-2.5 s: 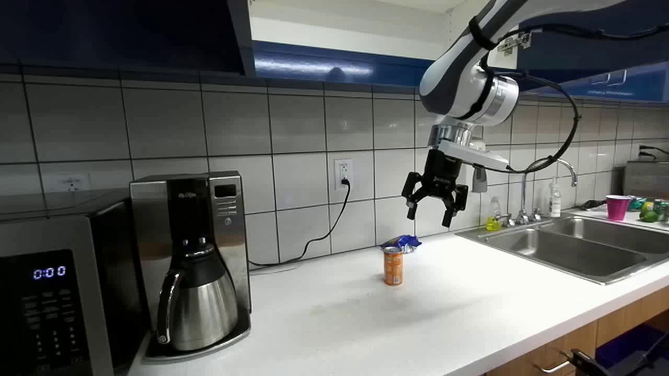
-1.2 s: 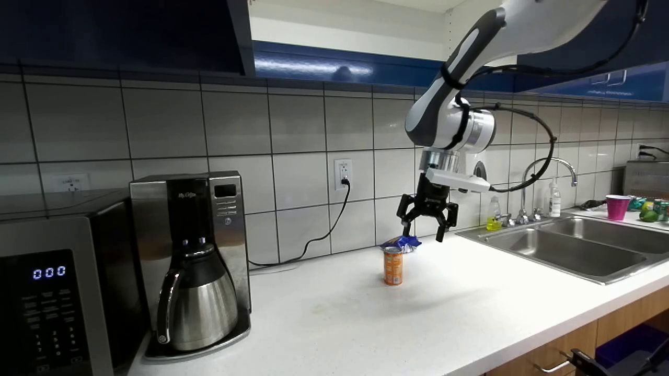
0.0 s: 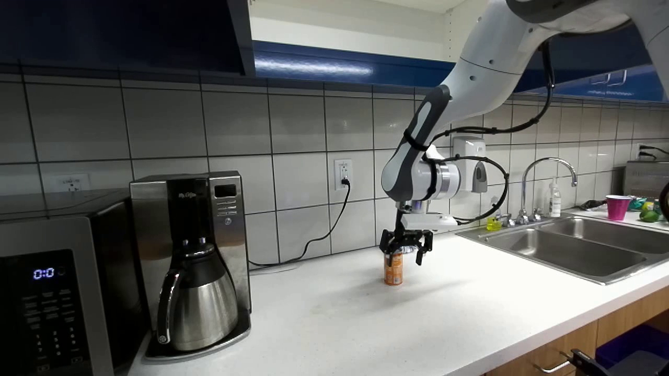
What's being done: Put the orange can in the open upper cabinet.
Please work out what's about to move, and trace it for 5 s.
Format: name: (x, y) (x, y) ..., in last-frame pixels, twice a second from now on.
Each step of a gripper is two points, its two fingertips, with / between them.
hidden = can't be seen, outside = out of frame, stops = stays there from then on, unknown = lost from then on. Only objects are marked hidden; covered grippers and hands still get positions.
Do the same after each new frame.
orange can: (393, 266) (393, 266) (393, 266) (393, 266) (393, 266) (393, 266) (391, 266) (389, 262) (388, 252) (390, 242) (393, 230)
gripper: (417, 263)/(391, 266) (413, 266)/(387, 269) (407, 265)/(382, 268) (408, 263)/(382, 267) (407, 263)/(382, 267) (403, 266)/(383, 269) (400, 265)/(383, 267) (397, 265)/(380, 268) (396, 256)/(379, 258) (398, 242)/(380, 245) (402, 235)/(383, 237)

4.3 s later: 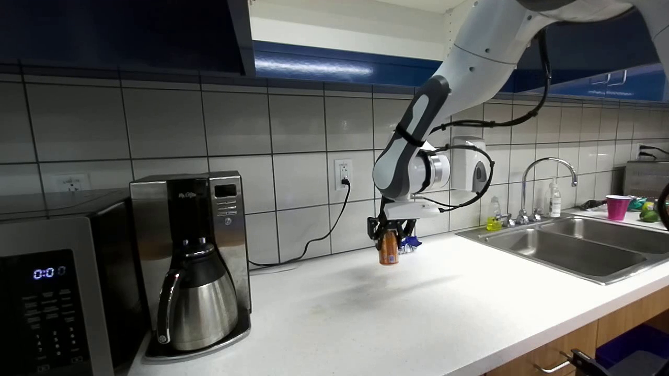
orange can: (388, 245) (392, 238) (394, 220) (395, 179) (395, 139) (391, 100) (389, 72) (388, 50) (387, 37) (386, 27) (383, 25)
gripper: (397, 247)/(379, 249) (400, 240)/(382, 243) (403, 222)/(384, 224) (408, 190)/(387, 191) (408, 146)/(386, 145) (401, 105)/(378, 102) (400, 77)/(377, 74) (399, 54)/(375, 52) (398, 42)/(374, 40) (398, 30)/(374, 28) (395, 27)/(372, 26)

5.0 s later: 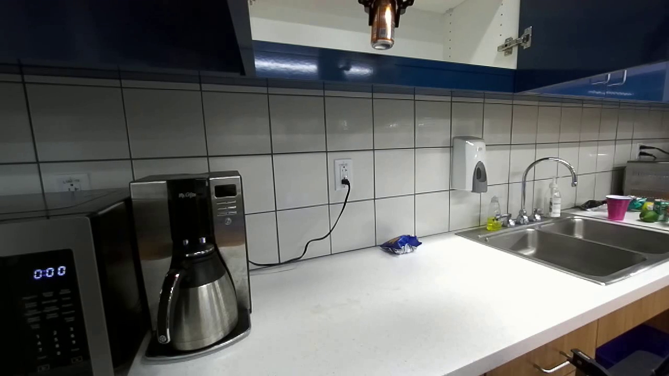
gripper: (395, 27)/(372, 26) (393, 33)/(370, 33) (392, 36)/(370, 36) (391, 41)/(370, 41) (396, 37)/(364, 37) (396, 34)/(364, 33) (397, 28)/(365, 27) (401, 22)/(367, 20) (407, 31)/(371, 28) (415, 67)/(378, 64) (425, 131)/(389, 129)

